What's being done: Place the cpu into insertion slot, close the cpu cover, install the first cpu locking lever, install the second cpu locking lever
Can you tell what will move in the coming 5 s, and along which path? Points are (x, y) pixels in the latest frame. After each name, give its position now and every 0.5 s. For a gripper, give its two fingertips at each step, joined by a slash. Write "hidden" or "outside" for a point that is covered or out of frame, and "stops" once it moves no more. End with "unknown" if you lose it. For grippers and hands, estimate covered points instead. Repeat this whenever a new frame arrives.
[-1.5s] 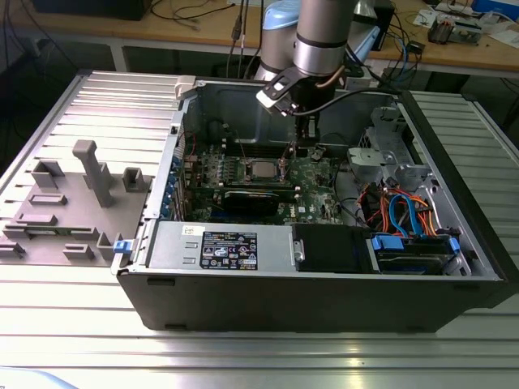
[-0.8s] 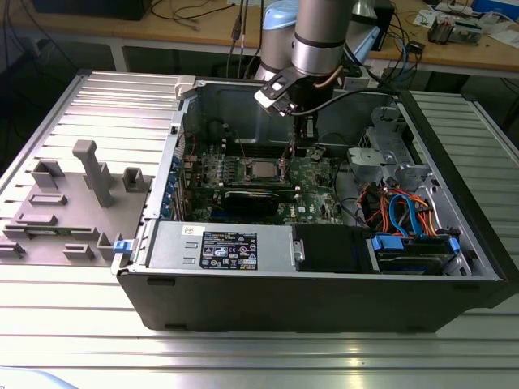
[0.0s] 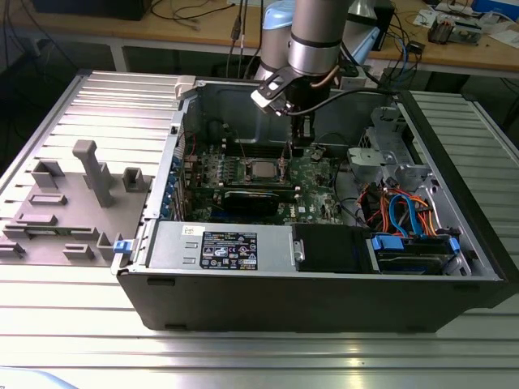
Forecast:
metal CPU socket cover: (284, 157) (283, 157) (282, 157) (281, 157) (281, 157) (264, 168) stops
black robot gripper: (298, 156)/(298, 154) (297, 156)/(297, 154) (296, 156)/(296, 154) (295, 156)/(295, 153) (294, 156)/(294, 153) (291, 155)/(291, 153) (285, 156)/(285, 154) (277, 158)/(277, 156) (272, 160)/(272, 158) (267, 162)/(267, 160) (261, 164)/(261, 161)

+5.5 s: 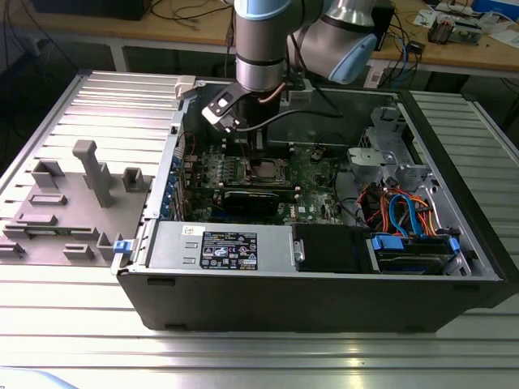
black robot gripper: (255, 165)/(255, 163) (255, 167)/(255, 164) (255, 168)/(255, 165) (255, 169)/(255, 167) (255, 168)/(255, 166) (263, 169)/(263, 166) (265, 169)/(265, 167) (265, 169)/(265, 167) (265, 169)/(265, 167) (265, 168)/(265, 165) (266, 165)/(266, 162)

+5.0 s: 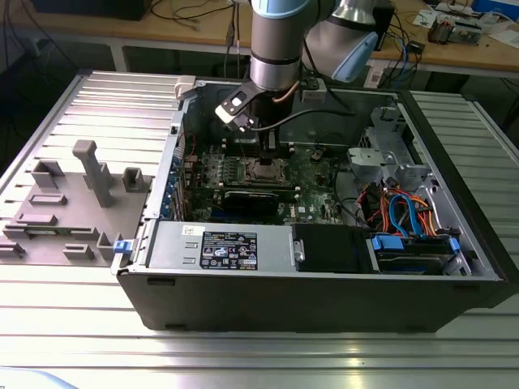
black robot gripper: (266, 165)/(266, 162) (267, 159)/(267, 157) (267, 154)/(267, 152) (268, 149)/(268, 147) (268, 145)/(268, 143) stops

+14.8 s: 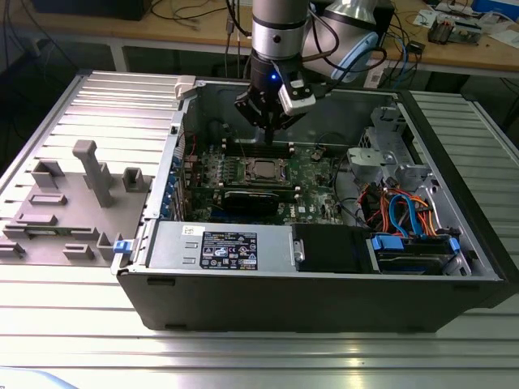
black robot gripper: (270, 144)/(267, 144) (270, 144)/(267, 144) (270, 144)/(267, 144) (270, 144)/(267, 144) (264, 144)/(261, 144) (259, 144)/(255, 144) (257, 144)/(253, 144) (255, 144)/(252, 144) (253, 144)/(250, 144) stops

